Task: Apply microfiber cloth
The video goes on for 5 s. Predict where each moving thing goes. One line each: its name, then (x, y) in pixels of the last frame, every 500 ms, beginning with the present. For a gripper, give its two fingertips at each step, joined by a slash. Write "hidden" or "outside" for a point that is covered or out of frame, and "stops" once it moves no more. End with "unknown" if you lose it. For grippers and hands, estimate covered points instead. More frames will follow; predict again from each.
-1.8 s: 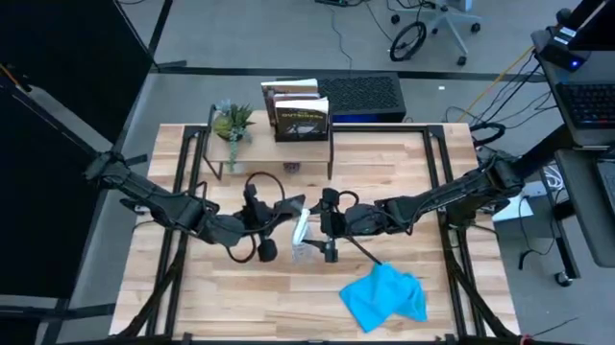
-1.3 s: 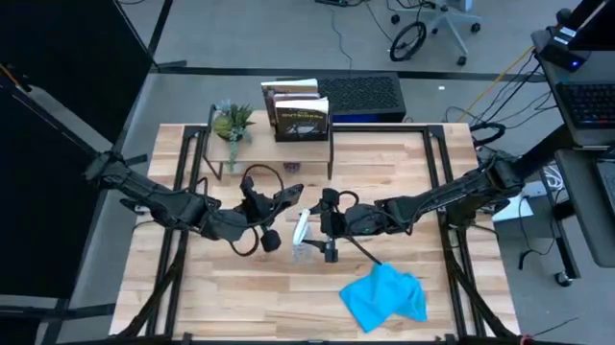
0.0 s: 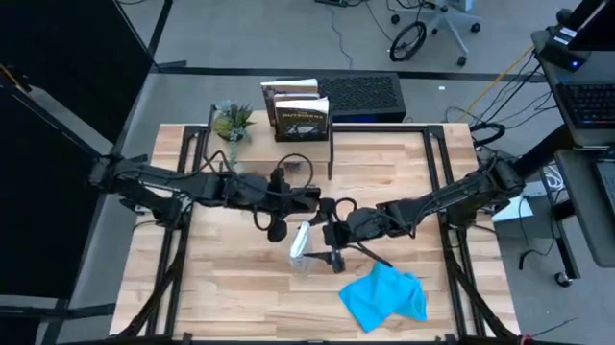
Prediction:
right gripper: (307, 225)/(303, 255) (311, 216)/(311, 243) (313, 208)/(312, 234) (312, 202)/(306, 228) (311, 205)/(305, 232) (309, 221)/(307, 249) (305, 217)/(300, 247) (302, 219)/(298, 248) (299, 222)/(297, 250) (298, 230)/(300, 248) (297, 223)/(299, 247)

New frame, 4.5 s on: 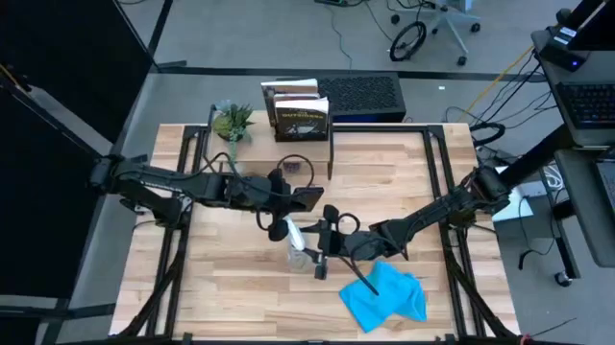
clear spray bottle: (298, 247) (300, 247) (304, 248) (304, 249) (304, 249) (304, 249) (326, 235) (331, 229) stops
black smartphone: (306, 199) (301, 196) (275, 186) (257, 225) (249, 278) (285, 287) (309, 273) (310, 268) (313, 274) stops
left gripper: (300, 196)/(300, 204) (295, 193)/(295, 200) (269, 184)/(269, 192) (253, 222)/(251, 230) (245, 274)/(241, 282) (284, 283)/(282, 290) (307, 269)/(306, 277) (309, 265)/(307, 272) (312, 270)/(309, 278) stops
right gripper: (298, 230)/(300, 248) (297, 223)/(299, 247) (307, 220)/(305, 246) (348, 235)/(345, 261) (373, 253)/(371, 277) (371, 257)/(370, 281) (371, 257)/(370, 281) (369, 251)/(366, 275) (368, 250)/(364, 273) (364, 254)/(360, 276) (364, 258)/(360, 280)

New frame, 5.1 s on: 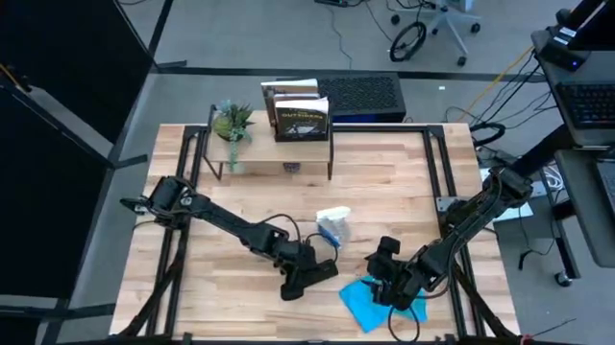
blue microfiber cloth: (382, 296) (382, 296) (382, 296) (382, 297) (384, 302) (384, 303) (382, 302) (377, 300) (362, 295) (335, 283) (324, 279)
left gripper: (313, 270)/(311, 278) (314, 268)/(312, 276) (316, 266)/(314, 273) (316, 265)/(314, 272) (316, 265)/(314, 272) (312, 262)/(308, 278) (307, 256)/(301, 280) (305, 255)/(298, 279) (305, 260)/(299, 283) (306, 272)/(301, 290) (307, 276)/(302, 292)
right gripper: (364, 259)/(360, 281) (367, 265)/(365, 286) (369, 271)/(369, 292) (374, 279)/(377, 300) (378, 292)/(380, 304) (379, 297)/(380, 303) (377, 296)/(378, 302) (372, 294)/(373, 300) (356, 289)/(357, 295) (325, 280)/(326, 286) (311, 275)/(312, 281)

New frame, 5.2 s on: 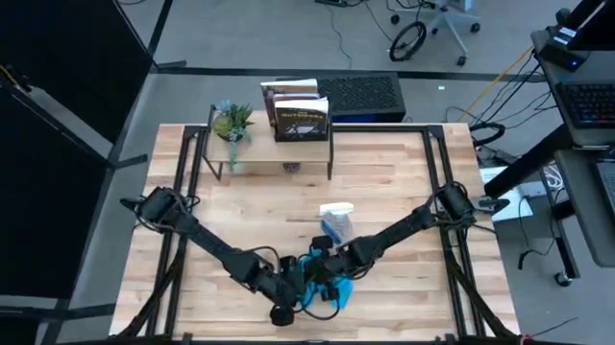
clear spray bottle: (336, 223) (343, 219) (349, 215) stops
blue microfiber cloth: (324, 279) (325, 272) (327, 265) (329, 274) (336, 273) (331, 276) (324, 282) (334, 276) (341, 270) (326, 284) (327, 287)
right gripper: (309, 274)/(310, 280) (315, 268)/(316, 274) (320, 262)/(321, 267) (316, 271)/(317, 277) (322, 268)/(323, 274) (315, 270)/(316, 276) (308, 275)/(309, 281) (318, 269)/(318, 275) (324, 265)/(325, 271) (309, 277)/(310, 283) (310, 278)/(311, 284)

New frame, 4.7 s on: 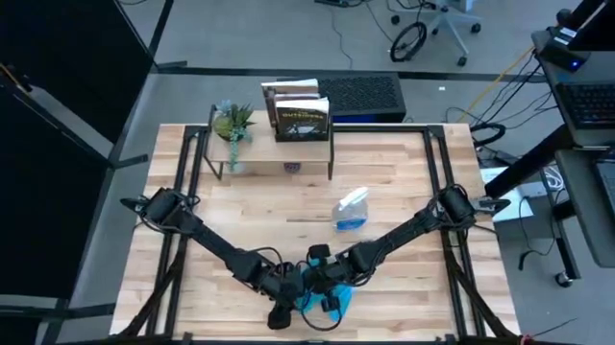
blue microfiber cloth: (323, 289) (330, 285) (328, 284) (326, 283) (324, 283) (323, 289) (334, 293) (351, 278) (345, 277) (338, 277) (333, 275)
left gripper: (305, 285)/(302, 293) (308, 283)/(306, 291) (309, 282)/(306, 291) (310, 282)/(307, 291) (310, 282)/(307, 290) (310, 282)/(307, 290) (310, 282)/(307, 290) (310, 282)/(307, 290) (309, 279)/(306, 288) (312, 278)/(310, 286) (317, 276)/(315, 285)
right gripper: (306, 281)/(307, 287) (313, 277)/(314, 283) (313, 277)/(314, 283) (312, 278)/(313, 283) (311, 278)/(312, 284) (309, 282)/(310, 288) (319, 284)/(320, 290) (334, 274)/(335, 280) (331, 273)/(332, 278) (323, 271)/(324, 277) (316, 269)/(317, 275)

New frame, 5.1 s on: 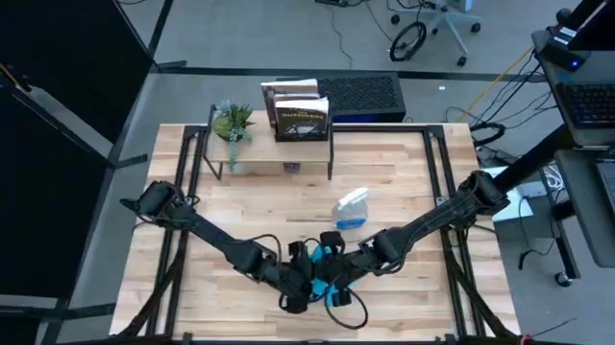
blue microfiber cloth: (332, 275) (331, 276) (333, 275) (322, 278) (320, 276) (318, 274) (315, 269) (310, 263) stops

